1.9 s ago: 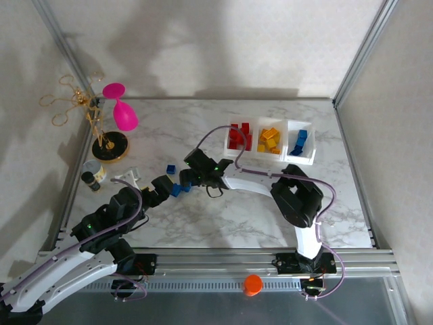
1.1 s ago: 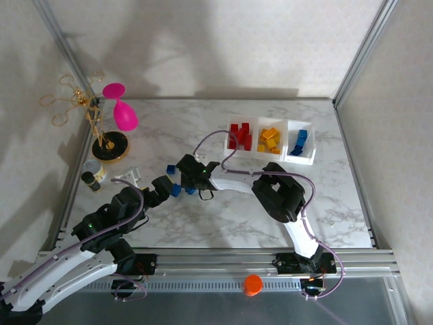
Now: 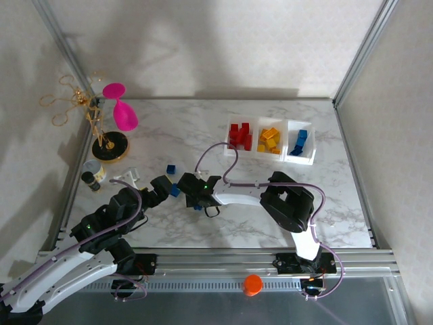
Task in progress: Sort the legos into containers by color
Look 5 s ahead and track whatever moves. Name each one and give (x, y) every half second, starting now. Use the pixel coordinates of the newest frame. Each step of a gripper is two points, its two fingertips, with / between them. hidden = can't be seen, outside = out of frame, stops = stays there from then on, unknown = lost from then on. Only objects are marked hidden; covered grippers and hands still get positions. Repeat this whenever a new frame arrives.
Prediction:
blue lego brick: (198, 206) hidden hidden hidden (293, 143) stops
robot's left gripper: (148, 188)/(167, 177) (149, 188)/(168, 178) (161, 186)/(181, 177) (173, 178)/(193, 171) (177, 176)/(198, 169) (170, 174)/(190, 167) (155, 183)/(174, 174) (141, 191)/(160, 179) stops
robot's right gripper: (193, 200)/(210, 198) (202, 201)/(209, 200) (229, 173)/(236, 174) (285, 141)/(291, 144) (295, 132)/(308, 139) (259, 130)/(279, 136) (198, 171)/(220, 170) (170, 184)/(192, 182) (172, 187)/(194, 185) (182, 192)/(195, 190) (187, 193)/(194, 192)

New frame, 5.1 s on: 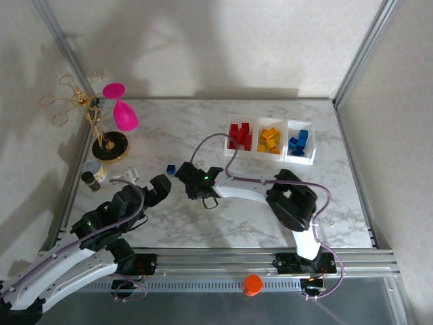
robot's left gripper: (147, 189)/(166, 177) (172, 183)/(192, 175) (186, 178)/(206, 171) (182, 175)/(202, 168) (157, 179)/(176, 169) (142, 188)/(162, 176) (138, 189)/(157, 176) (137, 189)/(156, 176) (138, 189)/(158, 176) (157, 183)/(178, 174) (181, 173)/(202, 169)
robot's right gripper: (194, 190)/(201, 189) (260, 147)/(267, 149) (299, 130)/(305, 134) (287, 125)/(301, 133) (219, 141)/(238, 142) (176, 171)/(196, 167) (166, 172)/(184, 169) (173, 169)/(184, 167) (179, 170)/(185, 168) (230, 142)/(237, 143) (295, 138)/(301, 142)

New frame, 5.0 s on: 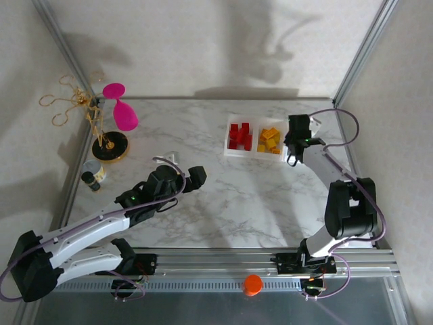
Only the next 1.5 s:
robot's left gripper: (181, 173)/(202, 169) (181, 170)/(202, 165) (131, 162)/(155, 151) (110, 172)/(133, 161)
robot's right gripper: (294, 138)/(301, 142) (292, 128)/(308, 137) (289, 144)/(313, 152) (294, 152)/(317, 158)

